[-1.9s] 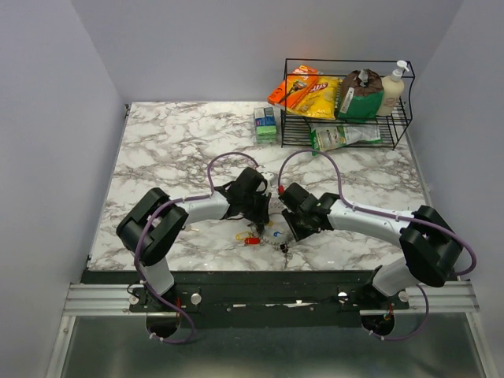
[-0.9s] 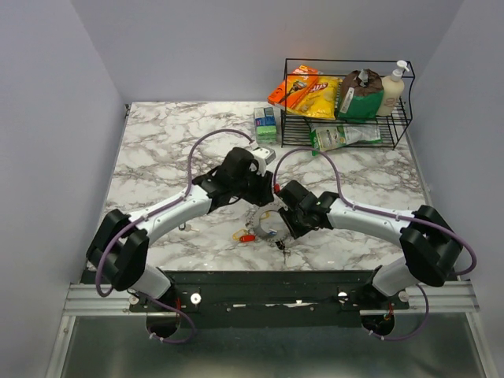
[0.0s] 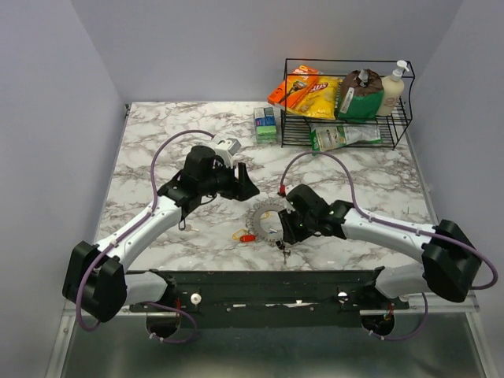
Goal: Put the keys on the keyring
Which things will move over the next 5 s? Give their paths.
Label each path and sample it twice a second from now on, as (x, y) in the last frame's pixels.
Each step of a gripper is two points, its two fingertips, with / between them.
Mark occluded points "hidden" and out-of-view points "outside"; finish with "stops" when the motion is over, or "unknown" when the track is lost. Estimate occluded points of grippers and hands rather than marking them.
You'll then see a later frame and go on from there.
robot's right gripper: (284, 238)/(292, 234) (289, 244)/(296, 244) (286, 241)/(294, 244) (281, 236)/(289, 239) (282, 233)/(288, 235) (285, 236)/(292, 238) (282, 234)/(289, 235) (282, 233)/(289, 234) (281, 232)/(286, 233) (282, 231)/(284, 232) (286, 234)/(292, 235)

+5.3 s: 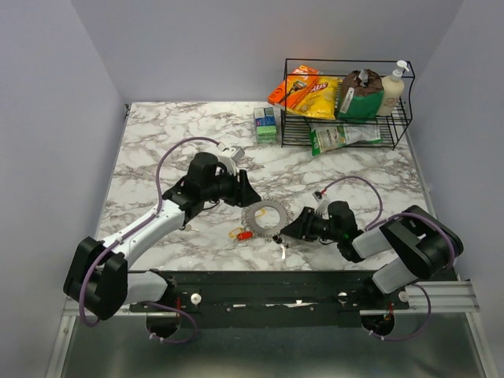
metal keyring disc with tagged keys: (267, 217) (267, 217) (267, 217) (266, 213) (268, 217) (272, 225) (276, 228) stops
robot's left gripper: (253, 195)/(261, 198) (277, 228)/(277, 228) (280, 227)/(280, 227) (276, 210)/(283, 214) (270, 198)/(279, 205) (265, 192)/(273, 204) (270, 201)/(274, 213) (276, 207)/(277, 217) (280, 212)/(281, 219) (282, 215)/(282, 215) (282, 215)/(282, 215)
robot's right gripper: (281, 230)/(287, 231) (282, 232)/(286, 233) (283, 234)/(283, 235) (283, 226)/(283, 226) (285, 214)/(285, 214) stops

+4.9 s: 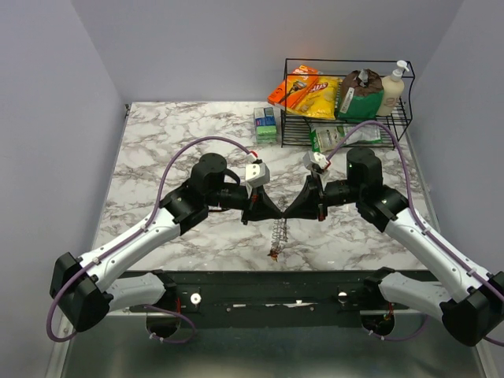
metal keyring disc with tagged keys: (280, 225) (272, 224) (266, 221) (254, 219) (248, 217) (248, 222) (248, 226) (253, 232) (255, 239) stops
robot's left gripper: (283, 215)/(283, 215) (277, 214)/(277, 214) (265, 211)/(265, 211) (254, 209)/(254, 209) (249, 209)/(249, 209) (248, 209)/(248, 209) (249, 217)/(249, 217) (253, 228)/(253, 228) (255, 233)/(255, 233) stops
robot's right gripper: (283, 215)/(283, 215) (287, 212)/(287, 199) (288, 210)/(290, 190) (286, 209)/(288, 189) (283, 208)/(286, 188) (281, 207)/(283, 188) (279, 207)/(281, 187) (272, 204)/(272, 189) (263, 210)/(264, 198) (265, 218)/(266, 208) (266, 224)/(267, 214)

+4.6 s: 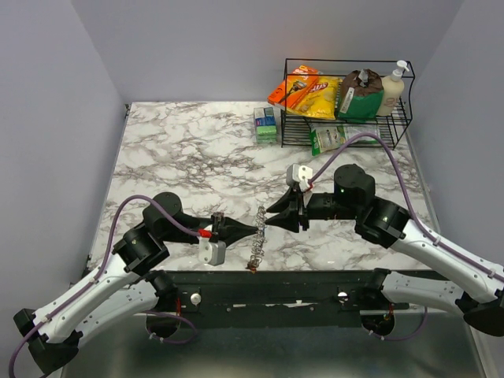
metal keyring disc with tagged keys: (258, 238) (259, 239) (259, 240) (258, 240) (257, 231) (261, 229) (267, 230) stops
robot's left gripper: (258, 232)/(258, 232) (260, 232)/(260, 232) (260, 233)/(260, 233) (260, 234)/(260, 234) (256, 237)/(256, 237) (249, 211)/(250, 246) (257, 189)/(264, 219) (259, 200)/(260, 214) (262, 211)/(262, 220) (265, 218)/(265, 220) (260, 218)/(260, 227)
robot's right gripper: (265, 221)/(266, 211) (266, 224)/(267, 214) (264, 225)/(265, 216) (264, 218)/(264, 218) (265, 217)/(265, 217) stops

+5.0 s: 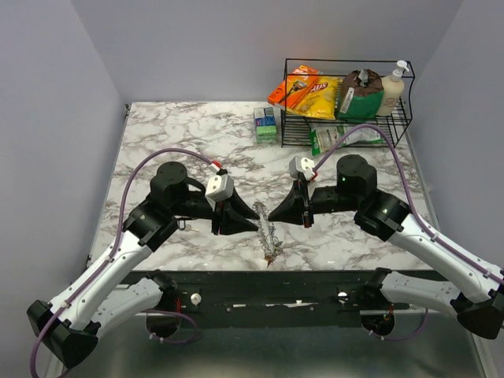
metal keyring disc with tagged keys: (267, 232) (266, 230) (265, 228) (267, 228) (267, 229) (266, 227) (264, 227) (263, 227) (265, 236) (271, 246) (272, 246)
robot's left gripper: (260, 219)/(259, 228) (265, 215)/(264, 230) (266, 213)/(265, 224) (266, 215)/(266, 218) (267, 215)/(267, 215) (266, 214)/(266, 214) (261, 217)/(261, 217) (262, 218)/(262, 218) (262, 215)/(262, 215) (262, 214)/(262, 214) (254, 206)/(260, 216)
robot's right gripper: (268, 217)/(268, 217) (268, 215)/(268, 215) (268, 213)/(268, 213) (268, 213)/(268, 213) (268, 212)/(268, 212) (270, 221)/(272, 199) (277, 215)/(278, 193) (268, 221)/(266, 206) (264, 213)/(264, 213) (264, 214)/(264, 214) (272, 227)/(275, 220)

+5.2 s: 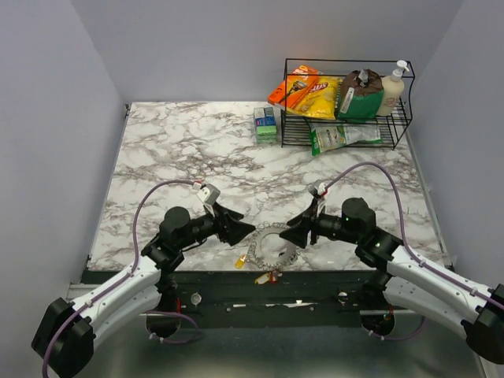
robot's left gripper: (244, 215)/(255, 226) (230, 207)/(246, 217) (236, 201)/(254, 208) (244, 208)/(262, 214) (248, 206)/(267, 210) (267, 223)/(281, 232) (267, 236)/(281, 246) stops
robot's right gripper: (279, 233)/(287, 223) (282, 228)/(295, 218) (288, 231)/(304, 225) (291, 234)/(307, 229) (281, 218)/(297, 214) (291, 238)/(303, 235) (295, 261)/(304, 261) (289, 259)/(297, 262) (285, 259)/(293, 263) (282, 251)/(290, 254) (285, 238)/(292, 239)

